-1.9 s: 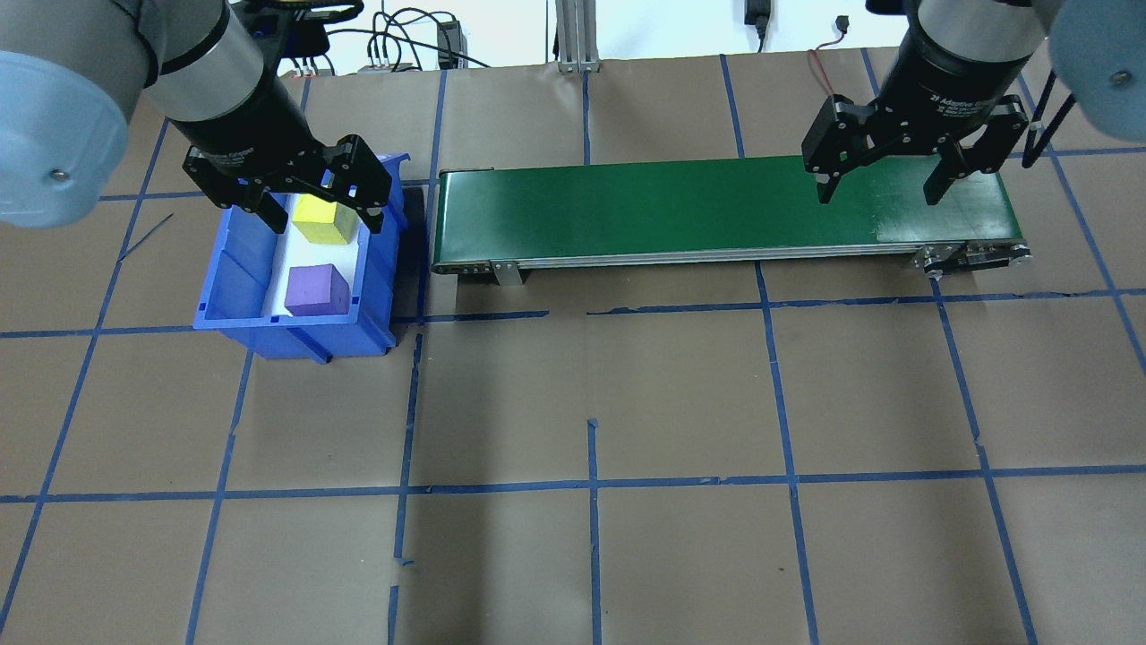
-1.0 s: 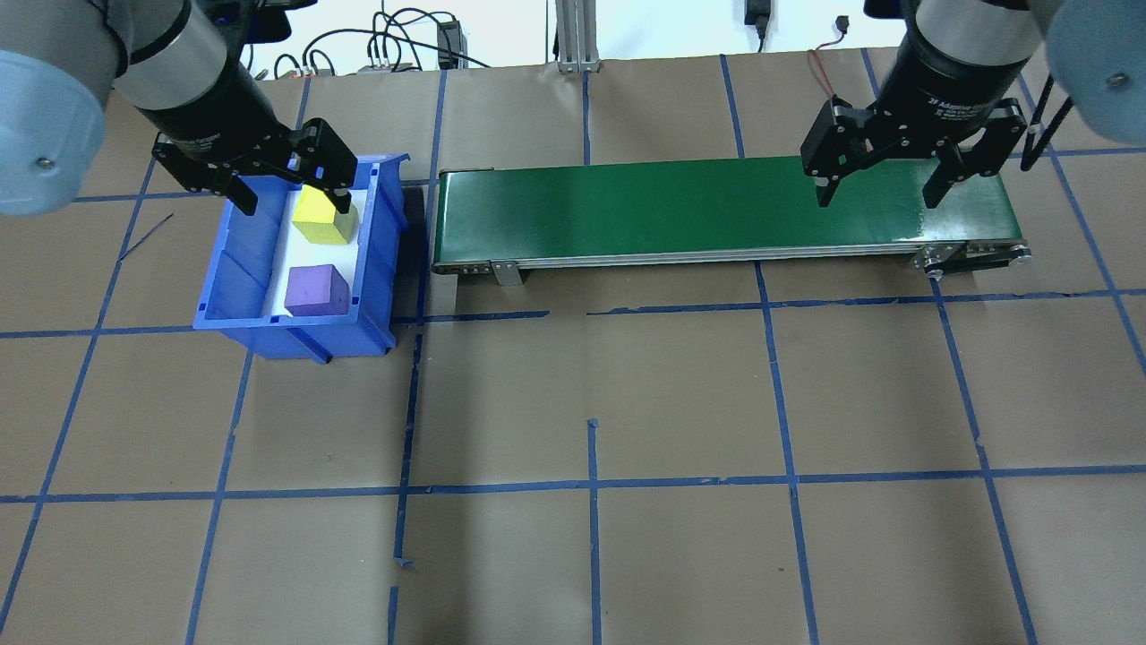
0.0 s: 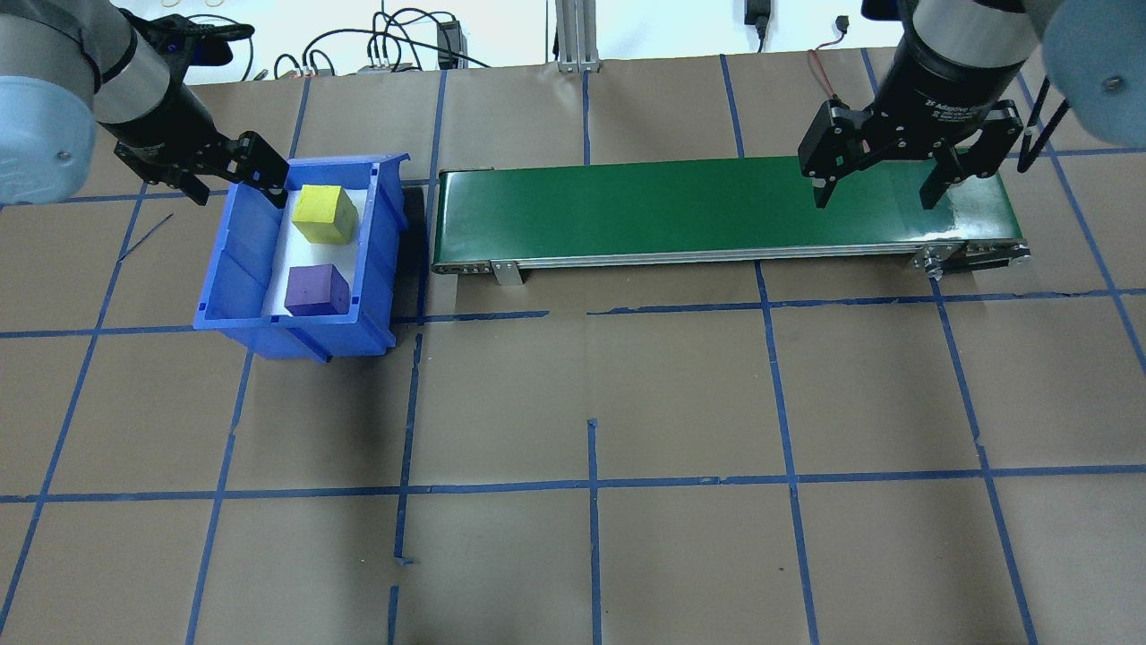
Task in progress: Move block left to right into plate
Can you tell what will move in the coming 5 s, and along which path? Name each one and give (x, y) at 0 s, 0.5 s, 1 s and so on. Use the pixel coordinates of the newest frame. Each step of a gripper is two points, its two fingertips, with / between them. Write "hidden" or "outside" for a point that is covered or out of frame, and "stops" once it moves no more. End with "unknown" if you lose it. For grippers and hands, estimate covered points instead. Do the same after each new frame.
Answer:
purple block: (317, 290) (317, 290) (317, 290) (317, 290) (300, 263) (321, 204) (405, 177) (457, 193) (486, 202) (510, 200) (531, 199)
robot's left gripper: (220, 200)/(290, 203) (253, 250)/(319, 245) (269, 279)/(332, 273) (305, 296)/(327, 293) (294, 255)/(301, 254) (304, 164)/(312, 163) (411, 171)/(419, 170) (431, 191)/(494, 183) (420, 178)/(486, 173) (326, 134)/(396, 136) (260, 149)/(327, 156)

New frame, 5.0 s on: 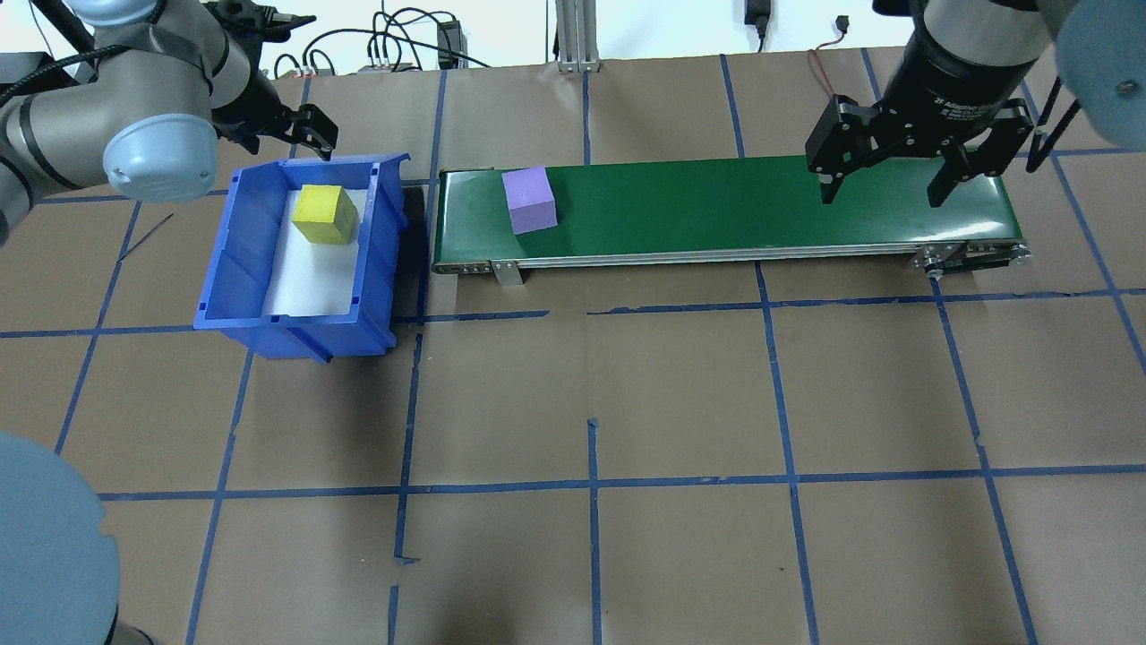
purple block: (530, 199) (553, 199) (575, 198) (598, 197) (613, 195) (643, 195) (666, 194) (686, 193) (711, 192) (738, 191) (761, 190)
yellow block: (324, 215) (324, 215) (324, 215) (324, 215) (325, 200) (353, 143) (427, 180) (471, 202) (497, 204) (522, 204) (544, 203)
robot's left gripper: (259, 147)/(326, 155) (277, 179)/(339, 188) (287, 188)/(346, 198) (314, 203)/(337, 207) (295, 156)/(319, 162) (349, 117)/(374, 123) (424, 165)/(464, 172) (419, 177)/(480, 185) (393, 157)/(459, 165) (289, 169)/(369, 176) (246, 212)/(335, 214)
robot's right gripper: (828, 195)/(929, 199) (829, 197)/(930, 199) (825, 210)/(924, 212) (812, 225)/(905, 226) (793, 236)/(876, 232) (803, 191)/(878, 192) (882, 171)/(942, 177) (910, 180)/(960, 189) (903, 186)/(952, 197) stops

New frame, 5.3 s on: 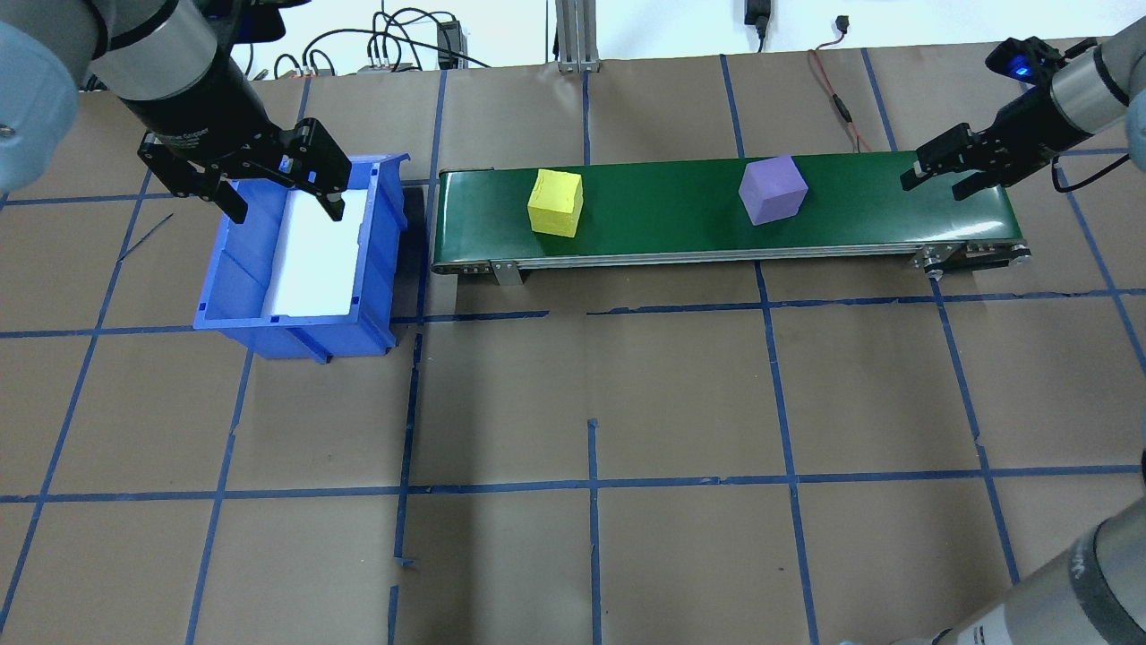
purple block: (772, 190) (791, 188) (820, 188) (849, 186) (875, 186) (895, 189) (913, 189) (976, 190) hidden hidden hidden
yellow block: (555, 202) (574, 202) (603, 201) (631, 199) (655, 197) (680, 197) (704, 196) (726, 195) (750, 194) (775, 193) (797, 192)
robot's left gripper: (245, 215)/(336, 214) (242, 216)/(333, 215) (213, 216)/(309, 218) stops
robot's right gripper: (904, 183)/(953, 194) (906, 179)/(956, 190) (907, 163)/(957, 175) (869, 162)/(920, 172) (859, 166)/(910, 175) (864, 190)/(906, 195) (892, 205)/(913, 206) (943, 201)/(967, 200) (1102, 244)/(1129, 243) outside outside

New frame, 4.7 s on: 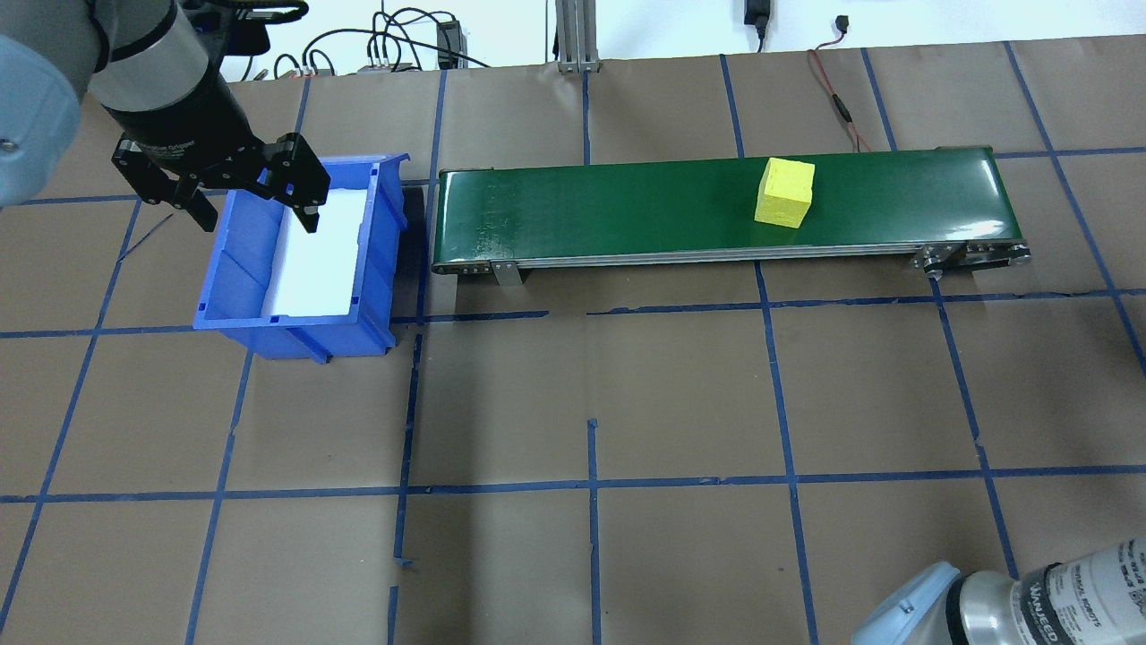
yellow block: (784, 192) (805, 192) (830, 191) (856, 189) (884, 188) (907, 187) (929, 188) (938, 190) (937, 189) (949, 185) (1002, 197)
robot's left gripper: (215, 223)/(310, 225) (217, 219)/(312, 221) (216, 216)/(311, 217) (219, 207)/(314, 208) (223, 208)/(317, 209) (221, 202)/(314, 203) (229, 199)/(322, 199) (235, 198)/(327, 197) stops
robot's right gripper: outside outside outside outside (1042, 188)/(1111, 193) (937, 163)/(1003, 175) (909, 167)/(971, 182) (901, 179)/(960, 194) (910, 186)/(941, 193) (918, 184)/(948, 190) (1008, 206)/(1040, 207)

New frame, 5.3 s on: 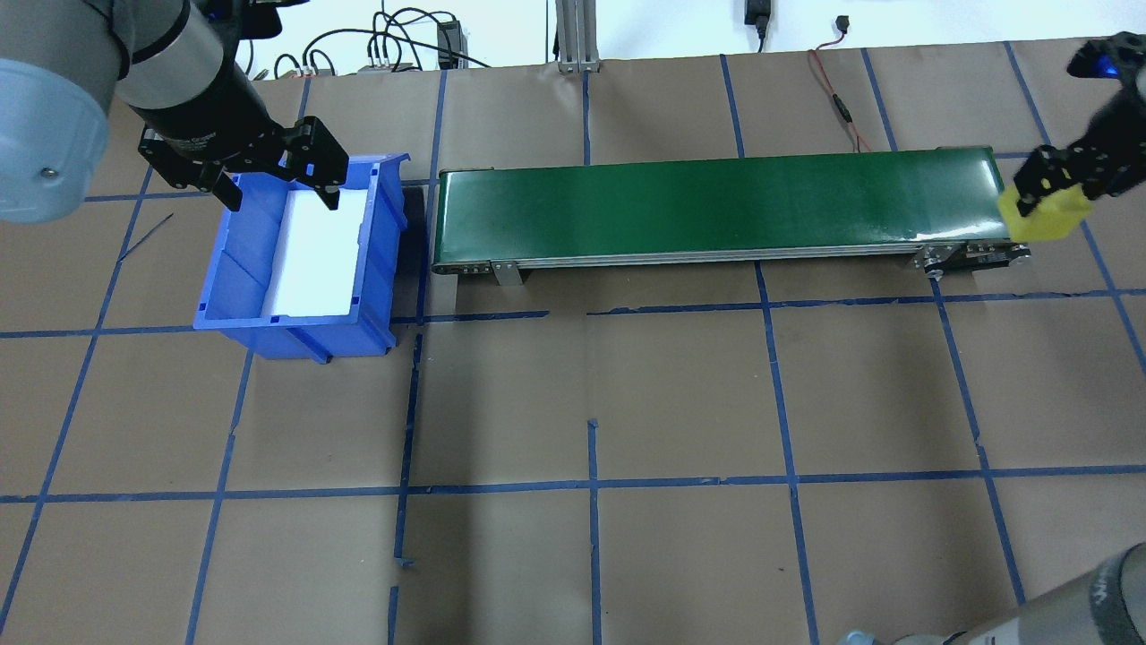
robot's right gripper: (1101, 252)/(1134, 251) outside outside outside outside outside outside outside (1055, 205)/outside (818, 206)/(913, 213) (763, 202)/(858, 214)

